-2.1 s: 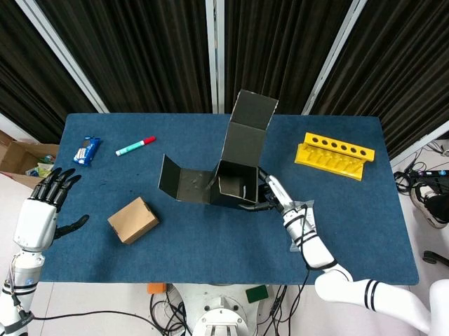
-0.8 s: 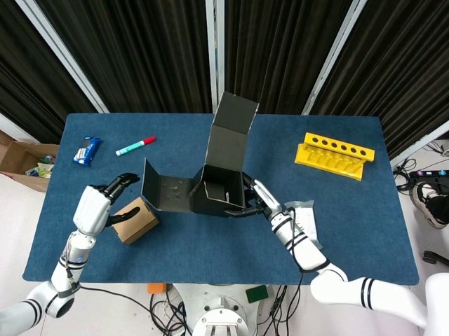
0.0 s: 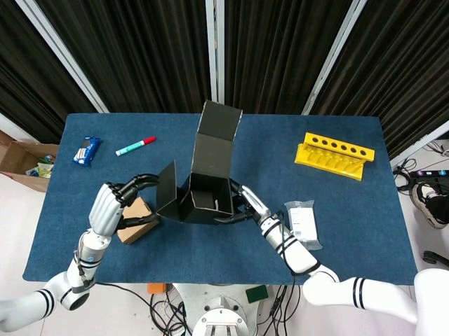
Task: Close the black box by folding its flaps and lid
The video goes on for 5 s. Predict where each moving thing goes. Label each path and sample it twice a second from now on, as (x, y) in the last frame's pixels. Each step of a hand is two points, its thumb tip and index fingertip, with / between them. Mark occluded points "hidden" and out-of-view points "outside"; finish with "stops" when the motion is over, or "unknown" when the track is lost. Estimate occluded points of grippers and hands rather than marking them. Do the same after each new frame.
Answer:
black box with lid and flaps: (205, 170) (199, 174) (199, 174) (195, 175) (191, 179) (189, 180) (189, 182) (187, 182) (189, 179) (198, 172) (201, 166)
left robot hand: (157, 217)/(160, 181) (164, 218)/(174, 192) (167, 220)/(178, 200) (176, 223)/(188, 204) (180, 224)/(193, 205) (181, 223)/(193, 208) (183, 224)/(195, 210) (184, 226)/(196, 211) (184, 225)/(194, 209) (179, 221)/(189, 203) (168, 216)/(180, 197)
right robot hand: (215, 220)/(229, 180) (210, 225)/(220, 183) (210, 225)/(219, 181) (211, 225)/(216, 180) (213, 224)/(211, 178) (213, 222)/(208, 178) (213, 220)/(207, 178) (214, 220)/(206, 177) (216, 218)/(208, 174) (220, 211)/(216, 168) (220, 207)/(219, 166)

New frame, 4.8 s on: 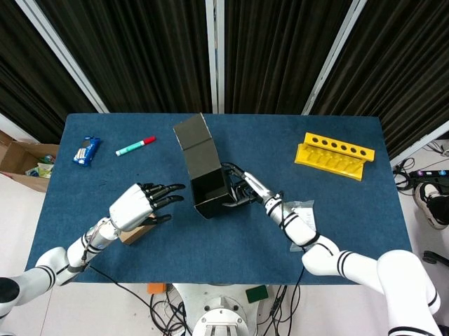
black box with lid and flaps: (204, 167) (197, 166) (213, 174) (213, 174) (213, 174) (213, 174) (214, 173) (220, 181) (204, 200) (196, 197) (196, 197)
left robot hand: (171, 217)/(184, 199) (163, 216)/(174, 194) (164, 220)/(172, 175) (173, 221)/(180, 175) (183, 222)/(190, 178) (191, 221)/(197, 180) (193, 220)/(197, 182) (196, 228)/(201, 186) (187, 211)/(196, 172) (178, 212)/(182, 170) (162, 223)/(169, 178)
right robot hand: (223, 204)/(221, 164) (216, 211)/(217, 169) (240, 220)/(237, 176) (262, 212)/(260, 163) (273, 209)/(270, 158) (277, 208)/(275, 160) (277, 202)/(277, 168) (239, 182)/(243, 142) (199, 195)/(197, 150) (199, 200)/(196, 155) (200, 201)/(192, 161)

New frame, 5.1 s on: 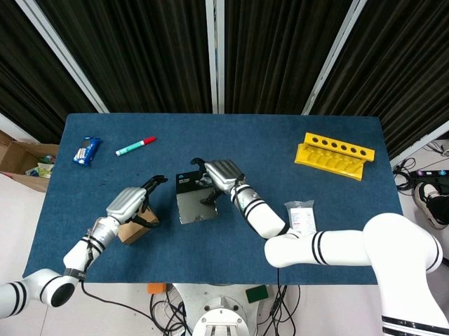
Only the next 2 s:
black box with lid and flaps: (196, 197) (196, 197) (196, 188) (199, 190) (203, 192)
small brown cardboard box: (133, 220) (133, 220) (121, 219) stops
left robot hand: (159, 225)/(167, 179) (147, 246)/(163, 203) (126, 234)/(138, 202) (116, 216)/(123, 182) (102, 202)/(105, 167)
right robot hand: (201, 202)/(191, 162) (201, 207)/(188, 173) (206, 201)/(190, 176) (213, 195)/(197, 168) (221, 187)/(203, 153)

